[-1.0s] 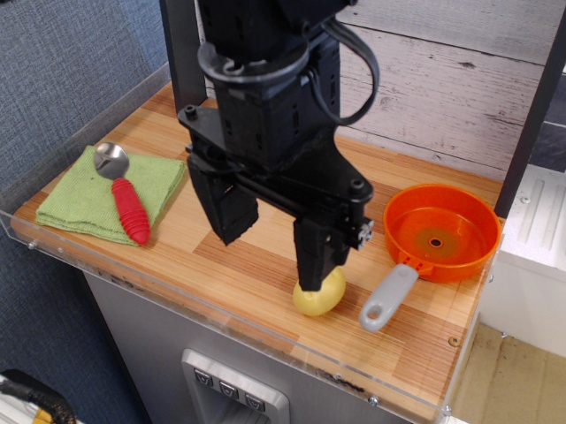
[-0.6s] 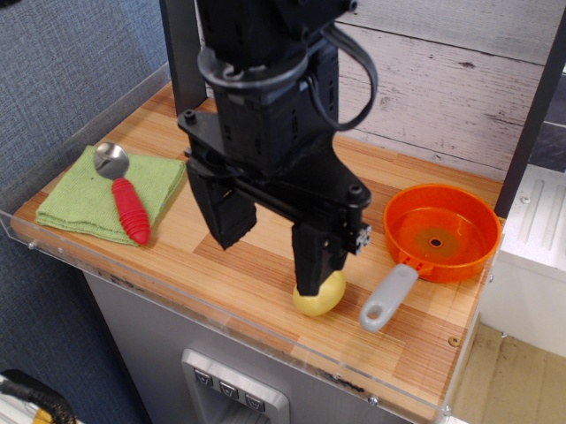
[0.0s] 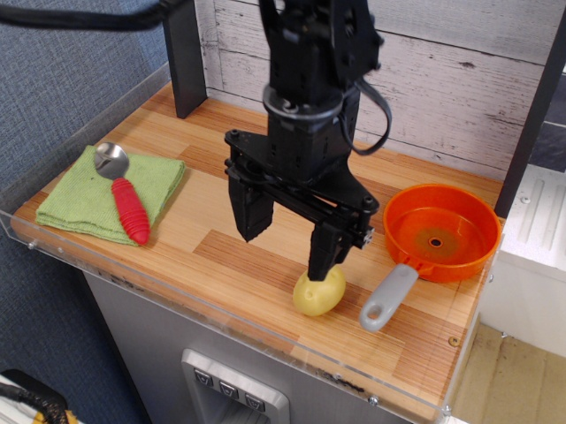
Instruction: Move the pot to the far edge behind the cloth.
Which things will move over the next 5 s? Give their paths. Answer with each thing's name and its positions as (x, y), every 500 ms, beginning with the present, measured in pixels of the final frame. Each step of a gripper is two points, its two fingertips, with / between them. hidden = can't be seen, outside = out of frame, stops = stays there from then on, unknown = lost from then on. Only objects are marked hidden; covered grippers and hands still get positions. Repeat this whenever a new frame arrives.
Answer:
yellow potato: (319, 289) (319, 289) (319, 289) (319, 289) (311, 284) (296, 274) (277, 234) (261, 183) (243, 148) (237, 140) (239, 139)
black robot gripper: (253, 238)/(322, 276) (276, 253)/(337, 291) (279, 264)/(339, 303) (284, 273)/(340, 312) (289, 284)/(333, 310) (274, 274)/(318, 299) (253, 236)/(301, 256) (238, 188)/(285, 201) (221, 156)/(265, 163) (215, 148)/(258, 152) (218, 145)/(261, 149)

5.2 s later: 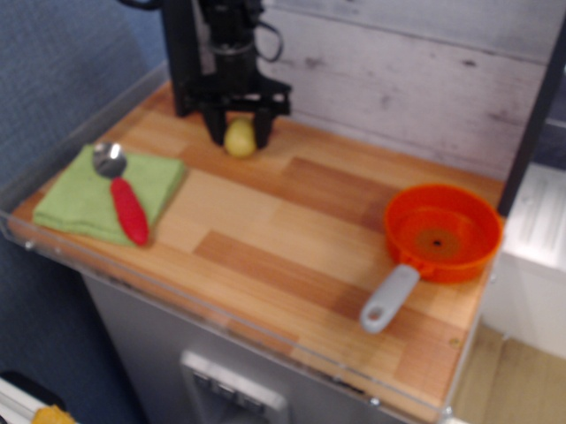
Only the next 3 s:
black robot gripper: (218, 144)/(262, 148) (213, 146)/(266, 150) (210, 135)/(265, 139) (220, 117)/(279, 123) (236, 111)/(300, 123) (146, 122)/(221, 135) (57, 133)/(141, 148)

